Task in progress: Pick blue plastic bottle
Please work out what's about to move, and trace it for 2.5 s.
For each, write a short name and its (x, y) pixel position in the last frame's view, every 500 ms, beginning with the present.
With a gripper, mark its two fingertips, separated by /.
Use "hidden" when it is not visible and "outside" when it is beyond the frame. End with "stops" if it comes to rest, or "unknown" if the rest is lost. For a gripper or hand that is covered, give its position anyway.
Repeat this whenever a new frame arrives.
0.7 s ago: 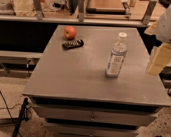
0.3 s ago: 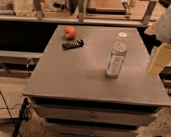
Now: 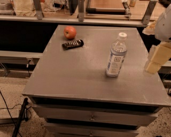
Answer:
clear plastic bottle with blue and white label: (117, 56) (117, 56) (117, 56) (117, 55) (117, 55) (111, 48)
robot gripper: (148, 74)/(143, 32) (134, 69)/(130, 32) (126, 65)/(123, 35) (121, 62)/(120, 40) (116, 59)/(117, 44) (111, 53)/(111, 38)

